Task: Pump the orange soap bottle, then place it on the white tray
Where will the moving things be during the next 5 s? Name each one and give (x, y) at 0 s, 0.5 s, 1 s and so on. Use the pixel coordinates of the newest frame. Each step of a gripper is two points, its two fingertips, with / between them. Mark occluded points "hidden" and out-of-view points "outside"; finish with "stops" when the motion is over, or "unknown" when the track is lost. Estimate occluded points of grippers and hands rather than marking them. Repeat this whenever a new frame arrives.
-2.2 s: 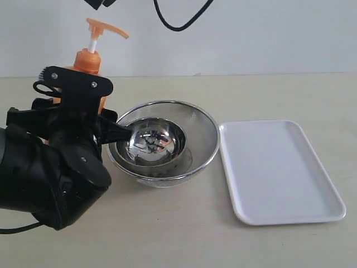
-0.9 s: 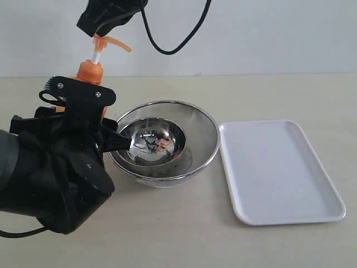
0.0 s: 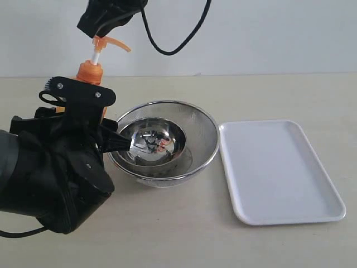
robot's right gripper: (97, 30)/(97, 30) (98, 34)/(98, 34) (100, 36)/(100, 36) (99, 38)/(99, 38) (94, 41)/(94, 41) (94, 41)/(94, 41) (94, 41)/(94, 41) (97, 31)/(97, 31) (104, 25)/(104, 25) (100, 28)/(100, 28) (98, 34)/(98, 34)

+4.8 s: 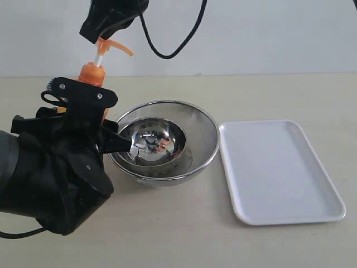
orange soap pump bottle: (83, 125) (82, 125) (80, 126) (80, 126) (79, 126) (77, 126) (77, 126) (83, 124) (79, 120) (34, 78) (98, 66)
robot's left gripper: (59, 113)/(100, 121) (58, 113)/(99, 121) (56, 114)/(96, 122) (55, 114)/(96, 122) (54, 114)/(95, 122) (52, 115)/(93, 123) (52, 115)/(93, 123) (58, 112)/(98, 120) (56, 109)/(97, 119) (16, 54)/(67, 64) (65, 10)/(121, 29)
robot's right gripper: (100, 33)/(100, 33) (97, 37)/(97, 37) (97, 40)/(97, 40) (97, 40)/(97, 40) (93, 41)/(93, 41) (92, 43)/(92, 43) (92, 43)/(92, 43) (107, 10)/(107, 10) outside outside outside

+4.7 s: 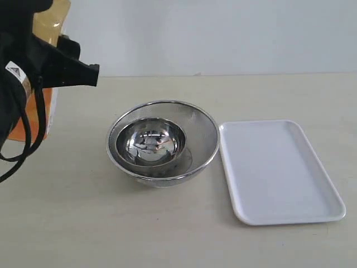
orange soap pump bottle: (31, 63) (143, 68) (254, 73) (293, 86) (287, 102) (291, 114) (296, 120) stops
robot's left gripper: (5, 30)/(62, 44) outside/(172, 17) (254, 16)/(310, 40) (314, 50)/outside (273, 88)/(315, 95) (278, 98)/(319, 106) (284, 77)/(348, 98) (261, 42)/(329, 78) (237, 53)/(241, 56) (232, 98)/(235, 100) (202, 102)/(204, 103)

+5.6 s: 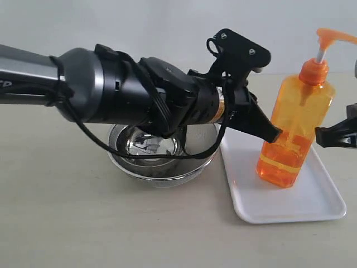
robot's left gripper: (251, 106)/(254, 107) (271, 107)/(273, 109) (280, 115)/(282, 117) (287, 119)/(289, 120) (280, 109)/(282, 111) (260, 92)/(262, 94) (182, 39)/(185, 40) (150, 75)/(153, 76) stops
robot's right gripper: (351, 111)/(351, 111) (345, 117)/(345, 117) (337, 111)/(337, 111) (338, 100)/(338, 100) (341, 94)/(341, 94) outside outside stops

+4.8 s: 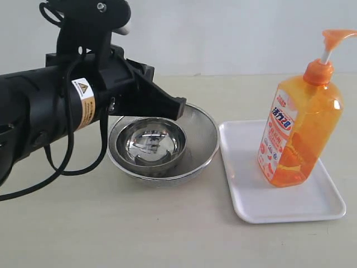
robot's left gripper: (150, 74)/(153, 75) (149, 73)/(152, 74) (149, 73)/(152, 74) (149, 73)/(152, 74) (149, 73)/(152, 74) (149, 73)/(152, 74) (143, 60)/(147, 61) outside (13, 50)/(16, 51) outside outside

